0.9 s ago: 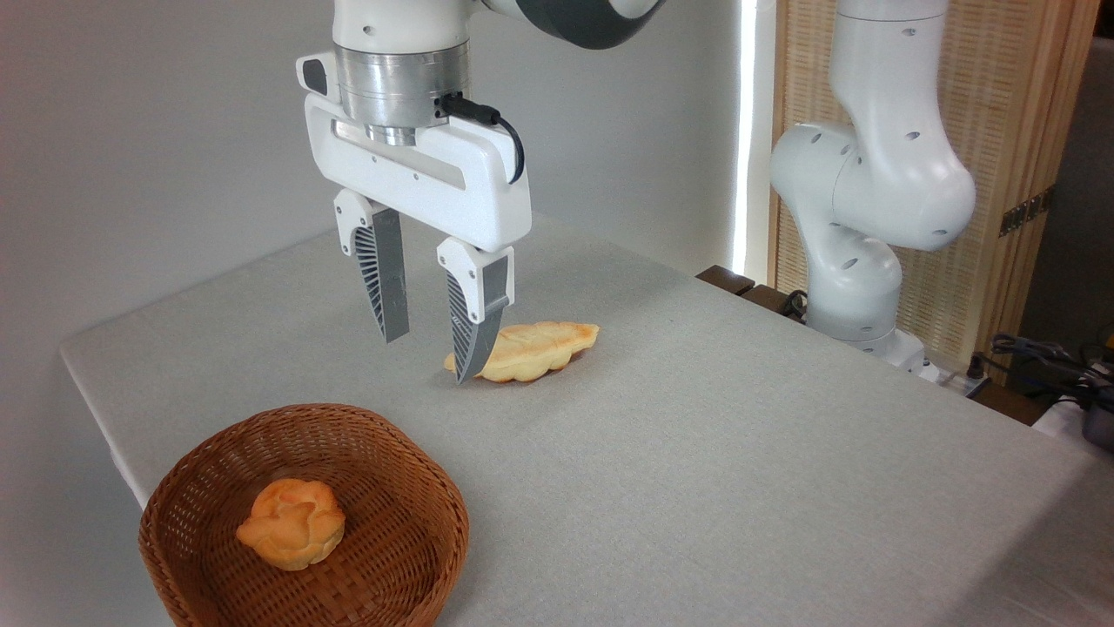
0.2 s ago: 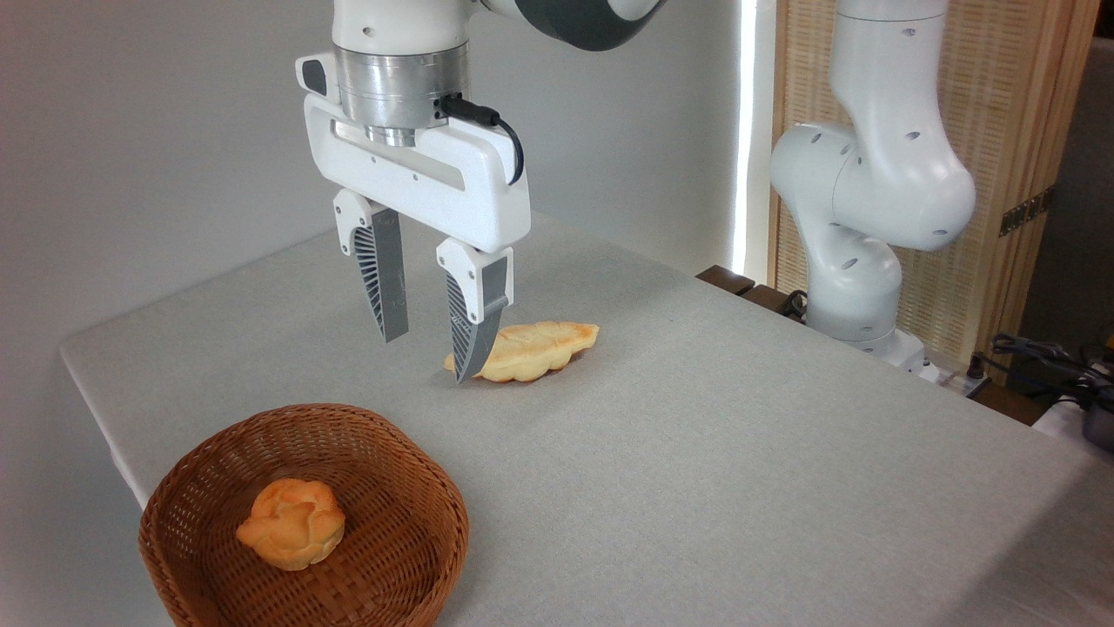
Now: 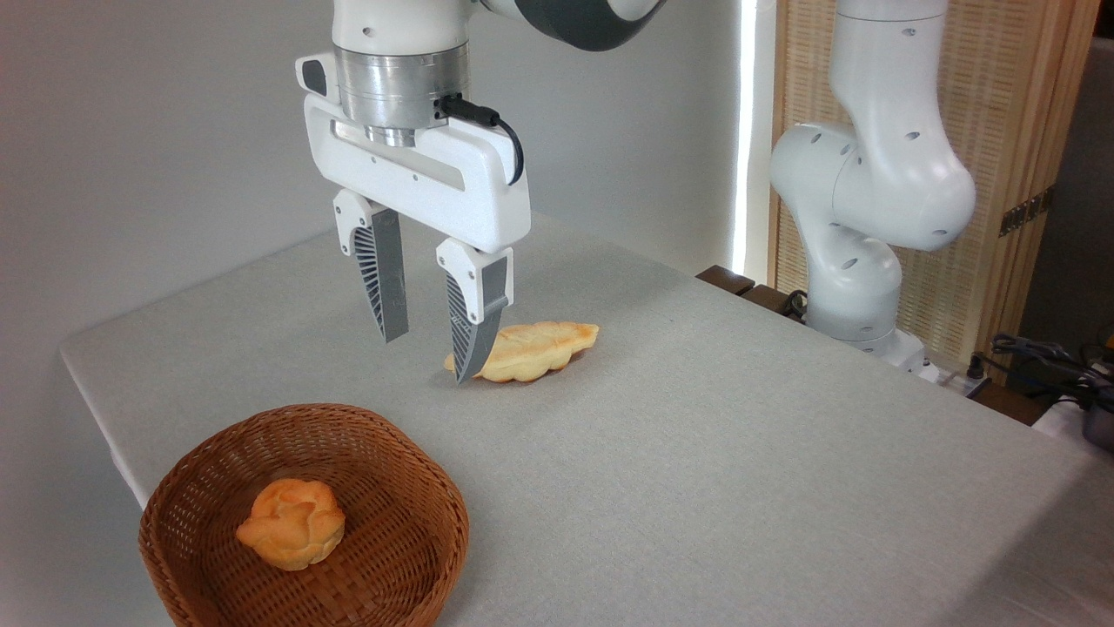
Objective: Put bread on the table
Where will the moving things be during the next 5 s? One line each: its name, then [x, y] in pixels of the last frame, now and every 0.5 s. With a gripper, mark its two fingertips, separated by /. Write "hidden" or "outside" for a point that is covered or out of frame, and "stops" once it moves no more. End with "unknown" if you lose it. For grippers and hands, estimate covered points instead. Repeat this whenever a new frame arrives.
round orange bread roll: [292, 524] [292, 524] [292, 524] [292, 524] [292, 524] [292, 525] [291, 527] [289, 526] [283, 525] [319, 475] [388, 405]
robot gripper: [397, 338]/[468, 380] [397, 338]/[468, 380] [397, 338]/[467, 380] [337, 368]/[397, 416] [291, 413]/[341, 466] [272, 473]/[314, 528] [271, 489]/[307, 545] [274, 494]/[304, 545] [273, 499]/[295, 535] [308, 452]/[329, 479] [374, 382]/[399, 407]

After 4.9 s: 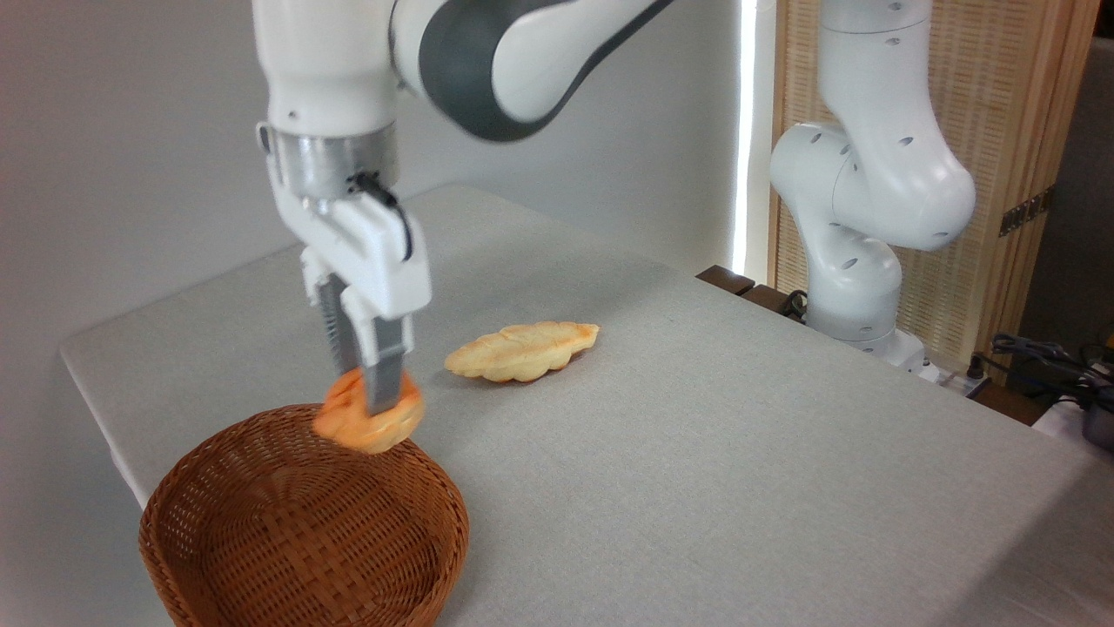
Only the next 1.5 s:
round orange bread roll: [371, 409] [459, 389] [508, 380] [500, 388]
robot gripper: [357, 385]/[381, 411] [442, 369]/[469, 391] [475, 354]/[511, 381] [430, 341]/[482, 385]

